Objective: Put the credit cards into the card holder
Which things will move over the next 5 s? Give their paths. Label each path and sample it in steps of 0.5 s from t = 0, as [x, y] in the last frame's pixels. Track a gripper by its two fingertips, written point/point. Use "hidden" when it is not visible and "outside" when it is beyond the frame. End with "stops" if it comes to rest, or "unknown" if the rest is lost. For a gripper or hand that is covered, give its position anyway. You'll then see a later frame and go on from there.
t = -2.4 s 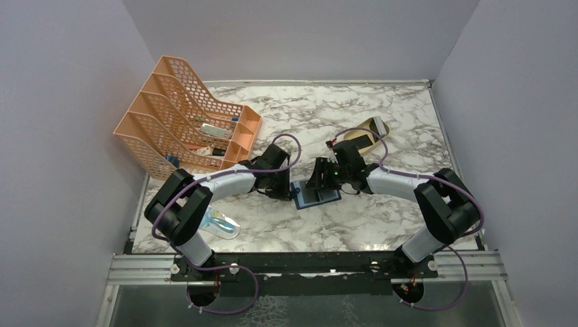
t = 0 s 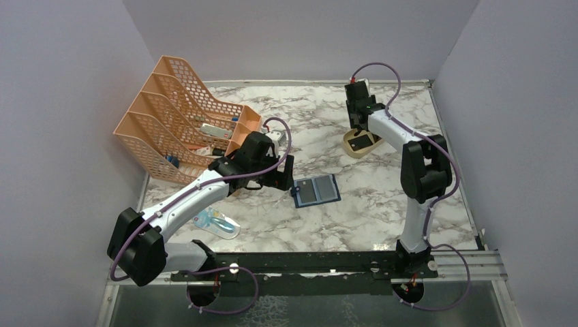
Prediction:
robot's right gripper: [360, 123]/[372, 120] [367, 123]/[377, 119] [373, 127]/[381, 124] [372, 127]/[382, 123] [370, 129]/[380, 124] [376, 126]/[379, 125] [369, 125]/[380, 121] [361, 132]/[379, 124] [359, 138]/[380, 130] [366, 136]/[379, 131] [368, 135]/[380, 130]

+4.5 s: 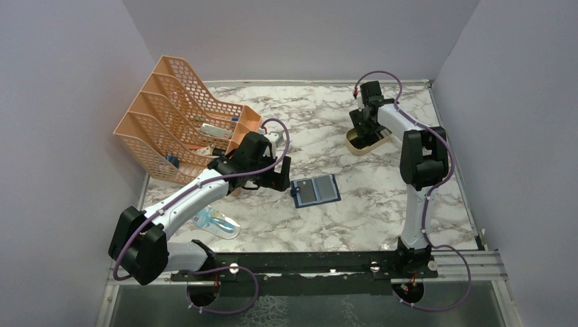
tan oval tray: [368, 136] [368, 136] [368, 136] [368, 136] [368, 136] [368, 136] [368, 136] [368, 136] [368, 136] [362, 138] [354, 144]
black credit card: [363, 141] [363, 141] [363, 141] [363, 141] [363, 141] [363, 141] [363, 141] [364, 139] [363, 138] [357, 140] [348, 147]
robot's left gripper: [266, 178]/[289, 185] [266, 178]/[289, 185] [266, 178]/[289, 185] [267, 178]/[290, 185] [267, 178]/[290, 185] [268, 179]/[290, 186] [268, 179]/[290, 186] [272, 177]/[295, 183] [303, 156]/[318, 156] [314, 154]/[322, 153] [323, 151]/[326, 150]
robot's right gripper: [364, 137]/[379, 131] [368, 135]/[380, 130] [369, 133]/[382, 129] [372, 131]/[381, 127] [360, 140]/[374, 134] [360, 141]/[373, 136] [369, 135]/[371, 134] [361, 133]/[379, 127] [363, 124]/[383, 119] [356, 130]/[374, 126] [345, 133]/[359, 132]

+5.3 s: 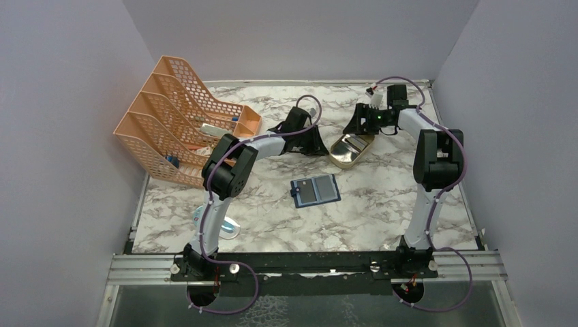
tan oval tray: [351, 148] [349, 156] [349, 158] [349, 158] [353, 155] [355, 156] [355, 161] [355, 162] [357, 161] [359, 161] [362, 165]
black credit card: [346, 151] [344, 160] [344, 163] [345, 162] [348, 160] [351, 162] [350, 167] [351, 167] [354, 167] [356, 169] [360, 174]
robot's left gripper: [325, 153]/[327, 152] [327, 150]/[329, 149] [317, 159]/[320, 158] [330, 173]/[331, 173] [332, 169]/[332, 168] [332, 163]/[333, 163] [332, 161]/[332, 161] [329, 161]/[330, 161] [338, 173]/[339, 172] [339, 171]/[340, 171] [341, 165]/[342, 165]
robot's right gripper: [343, 132]/[354, 134] [341, 140]/[350, 143] [343, 140]/[354, 143] [342, 143]/[355, 144] [342, 145]/[356, 145] [339, 149]/[351, 150] [342, 157]/[351, 159] [345, 157]/[356, 158] [347, 160]/[358, 160] [350, 162]/[358, 162] [353, 166]/[359, 166]

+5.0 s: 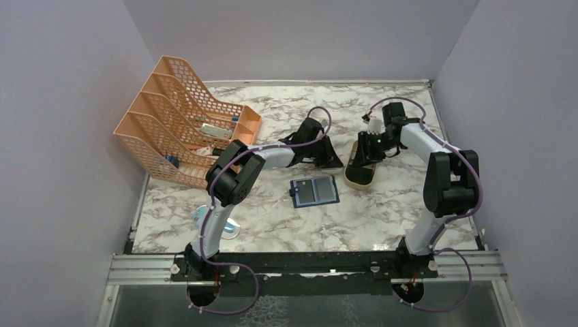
tan oval tray: [362, 164] [362, 166] [364, 168] [367, 174] [366, 175] [366, 175] [365, 174] [369, 173] [383, 168] stops
black credit card: [360, 173] [360, 174] [360, 174] [357, 171] [343, 162] [332, 159] [312, 170] [306, 186] stops
robot's left gripper: [341, 165]/[342, 165] [336, 171]/[337, 170] [336, 175]/[337, 174] [329, 164]/[332, 163] [328, 166]/[334, 162] [333, 159]/[333, 159] [310, 173]/[310, 173] [304, 188]/[304, 188] stops
robot's right gripper: [352, 165]/[358, 166] [355, 168]/[360, 168] [358, 170]/[359, 170] [361, 157]/[361, 157] [344, 156]/[345, 156] [342, 154]/[342, 156] [340, 168]/[345, 171] [342, 185]/[347, 187] [349, 181]/[355, 181] [334, 183]/[341, 184] [333, 186]/[338, 187]

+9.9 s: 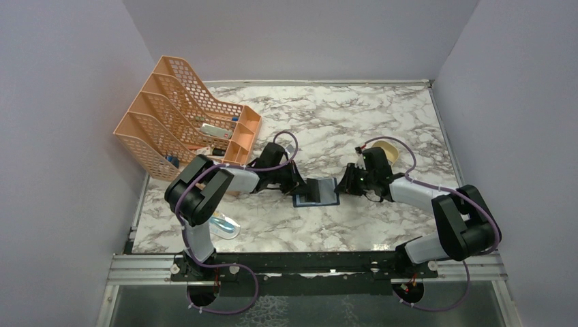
blue card holder: [316, 192] [317, 195] [316, 195] [315, 195] [315, 195] [312, 194] [311, 193] [311, 193] [310, 193] [314, 195] [324, 202]
black credit card: [312, 191] [312, 192] [312, 192] [311, 192] [311, 193] [308, 192] [306, 191] [306, 191] [307, 191] [311, 194] [320, 200]
robot's left gripper: [310, 190]/[310, 190] [313, 192]/[313, 192] [312, 192]/[312, 192] [312, 193]/[312, 193] [314, 195]/[316, 194] [309, 193]/[319, 189] [304, 190]/[316, 187] [303, 189]/[316, 186] [311, 189]/[320, 187] [318, 191]/[327, 189] [326, 198]/[336, 195]

